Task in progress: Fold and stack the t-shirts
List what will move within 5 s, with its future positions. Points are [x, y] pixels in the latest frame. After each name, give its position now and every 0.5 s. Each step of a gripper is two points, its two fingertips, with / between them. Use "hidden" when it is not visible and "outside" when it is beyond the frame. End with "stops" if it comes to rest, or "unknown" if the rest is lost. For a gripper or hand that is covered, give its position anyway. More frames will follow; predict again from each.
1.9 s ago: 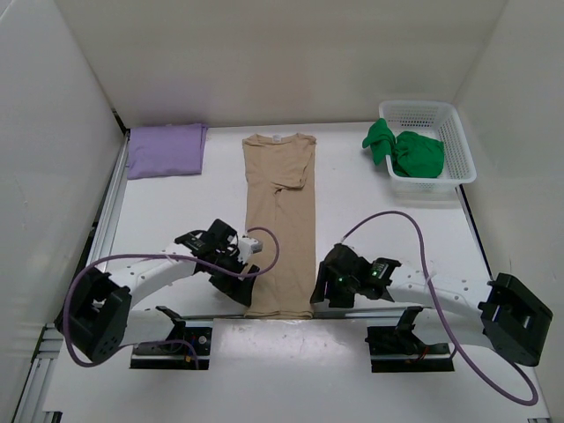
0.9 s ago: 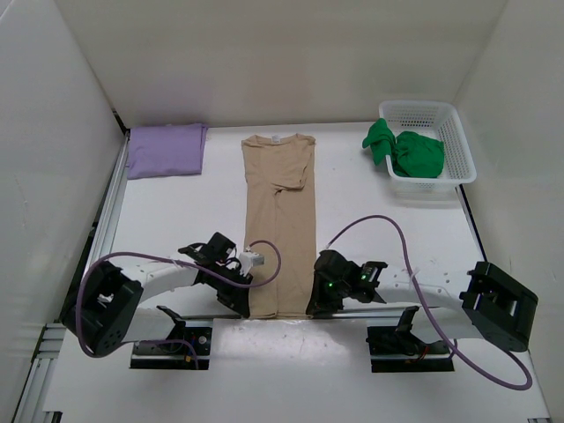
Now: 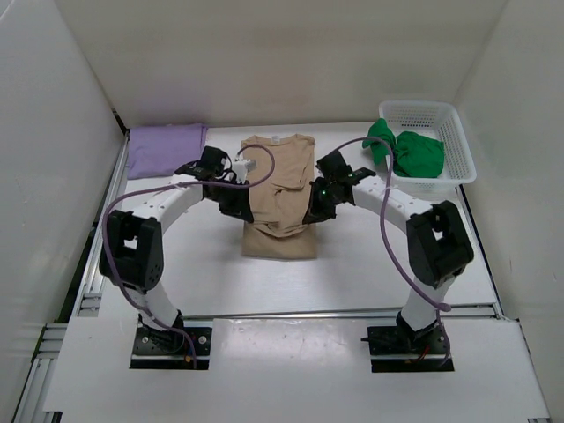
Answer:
robot's left gripper: [253, 221]/[253, 221] [254, 214]/[254, 214] [240, 192]/[251, 192] [249, 228]/[259, 229] [247, 236]/[257, 238] [247, 235]/[257, 238] [244, 232]/[255, 236] [260, 215]/[271, 220] [296, 215]/[303, 218] [281, 188]/[287, 192] [243, 183]/[259, 188]
robot's right gripper: [304, 222]/[304, 222] [310, 210]/[310, 210] [315, 199]/[325, 204] [285, 217]/[285, 217] [283, 224]/[283, 224] [282, 206]/[282, 206] [293, 173]/[293, 173] [305, 202]/[305, 202] [306, 231]/[306, 231] [306, 235]/[306, 235] [305, 223]/[316, 230]

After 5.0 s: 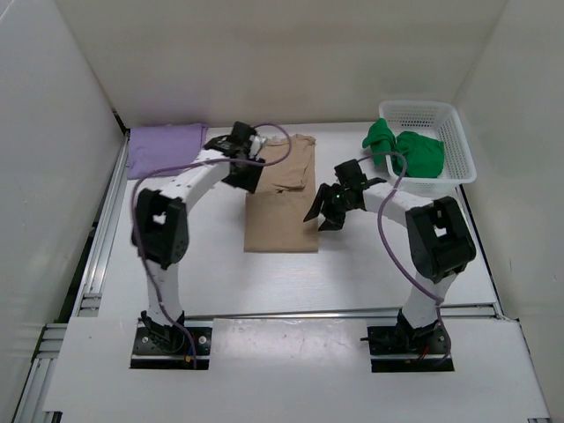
tan t-shirt: [280, 194] [280, 194] [280, 194] [277, 202] [272, 236] [272, 234] [273, 233] [274, 231] [274, 231] [273, 226] [273, 224]
robot's left gripper: [238, 188]/[254, 193] [244, 246]/[258, 250] [253, 251]/[255, 251] [244, 257]/[244, 257] [225, 271]/[225, 271] [226, 240]/[226, 240] [239, 211]/[239, 211] [231, 197]/[242, 197] [231, 182]/[237, 182] [245, 200]/[252, 200] [222, 185]/[245, 187]
robot's right gripper: [305, 220]/[319, 228] [308, 244]/[323, 252] [310, 251]/[311, 251] [310, 249]/[310, 249] [305, 287]/[305, 287] [304, 249]/[304, 249] [309, 230]/[309, 230] [310, 208]/[312, 209] [311, 201]/[311, 201] [301, 205]/[301, 205] [305, 194]/[317, 199]

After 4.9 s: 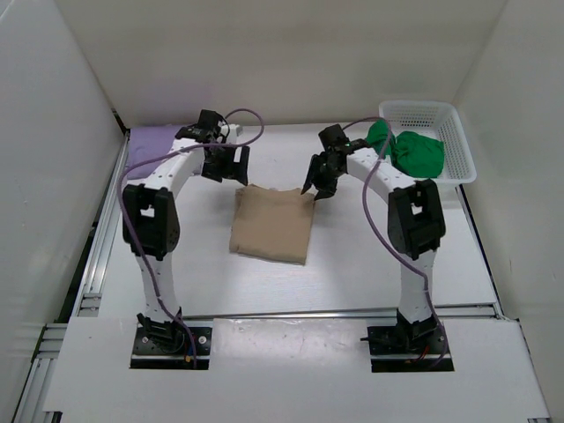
tan t-shirt: [273, 224] [273, 224] [276, 225] [260, 195] [243, 163] [207, 150] [178, 141] [172, 142] [169, 144] stops
robot's left gripper: [224, 182]/[247, 184] [226, 224]/[248, 225] [249, 228]/[250, 228] [226, 159]/[227, 159] [214, 141]/[216, 141] [166, 123]/[167, 123] [155, 136]/[156, 136] [142, 141]/[144, 140] [127, 148]/[146, 144] [118, 139]/[145, 133] [150, 155]/[177, 152]
robot's right gripper: [303, 193]/[314, 198] [305, 226]/[315, 231] [302, 225]/[308, 228] [325, 205]/[332, 209] [331, 203]/[338, 207] [333, 207]/[341, 211] [335, 209]/[343, 213] [335, 211]/[344, 215] [333, 205]/[347, 210] [392, 119]/[407, 134] [403, 143]/[407, 160]

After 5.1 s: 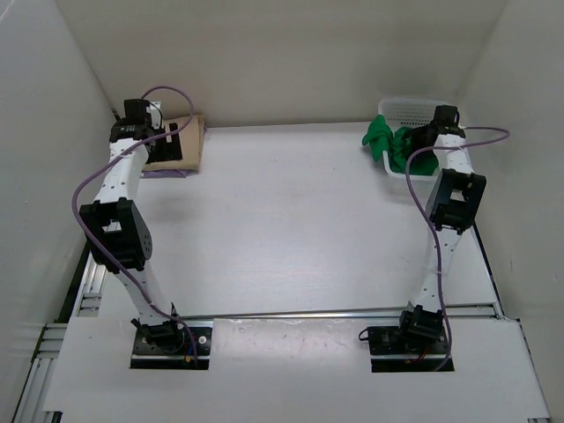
green t-shirt: [403, 148] [400, 145] [390, 115] [360, 111] [297, 215] [285, 265] [278, 268] [271, 249] [269, 205] [275, 212] [278, 214]
robot's left gripper: [151, 162]/[178, 158] [146, 175]/[174, 172] [141, 186]/[170, 182] [144, 184]/[173, 181] [146, 181]/[175, 178] [226, 233]/[249, 236] [270, 255]/[285, 256] [251, 223]/[251, 223] [202, 124]/[229, 128] [218, 206]/[233, 211] [227, 229]/[239, 232]
robot's right gripper: [403, 141]/[406, 156] [401, 148]/[401, 148] [413, 77]/[413, 77] [370, 33]/[370, 33] [323, 93]/[337, 99] [306, 200]/[325, 202] [308, 253]/[319, 253] [328, 245]/[328, 245] [334, 262]/[334, 262] [346, 258]/[356, 264] [336, 251]/[351, 258]

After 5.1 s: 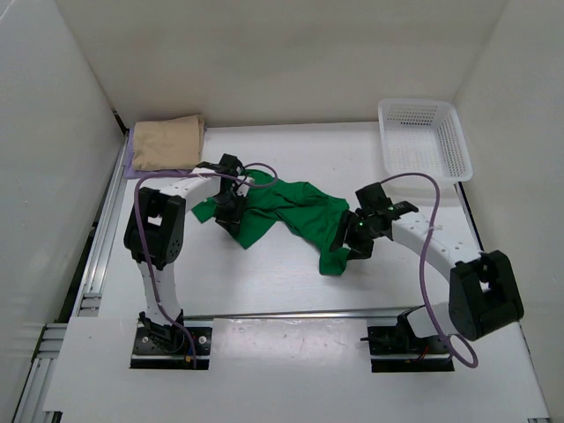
green t-shirt: [278, 214] [277, 214] [271, 215] [276, 182] [286, 138] [286, 164] [286, 192] [285, 211] [282, 224] [266, 156] [295, 138]
robot's left gripper: [232, 232]/[237, 233] [235, 234]/[235, 234] [228, 235]/[228, 235] [187, 138]/[187, 138] [163, 107]/[163, 107] [188, 237]/[188, 237] [179, 235]/[179, 235] [166, 195]/[166, 195] [171, 259]/[171, 259] [177, 81]/[177, 81] [184, 123]/[184, 123]
robot's right gripper: [330, 250]/[346, 257] [307, 254]/[327, 253] [329, 265]/[329, 265] [362, 157]/[362, 157] [377, 165]/[377, 165] [359, 270]/[369, 280] [350, 280]/[359, 285] [368, 220]/[368, 220] [374, 269]/[374, 269] [396, 111]/[396, 111] [399, 150]/[399, 150]

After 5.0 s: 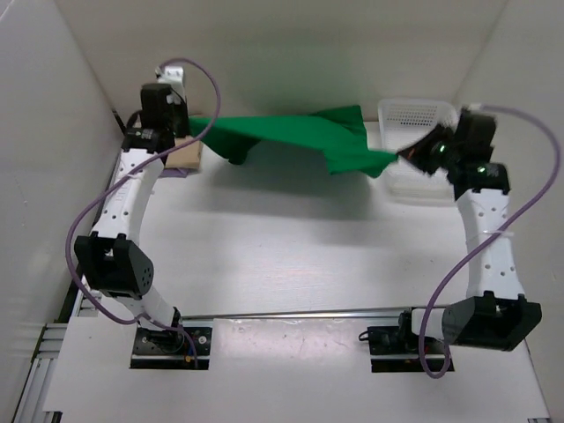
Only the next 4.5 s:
green t-shirt: [295, 137] [304, 214] [301, 213] [296, 182] [288, 145] [295, 194] [294, 227] [291, 223] [287, 219] [282, 214]
robot's left gripper: [184, 123]/[184, 123] [192, 240]/[192, 240] [199, 237]/[199, 237] [202, 75]/[202, 75] [195, 128]/[195, 128] [188, 239]/[188, 239] [193, 259]/[193, 259] [195, 226]/[195, 226] [190, 224]/[190, 224] [169, 205]/[177, 206]
robot's right gripper: [399, 150]/[399, 150] [382, 255]/[382, 255] [380, 246]/[380, 246] [407, 75]/[407, 75] [392, 154]/[392, 154] [379, 255]/[379, 255] [378, 256]/[378, 256] [377, 230]/[377, 230] [371, 222]/[371, 222] [368, 216]/[368, 216]

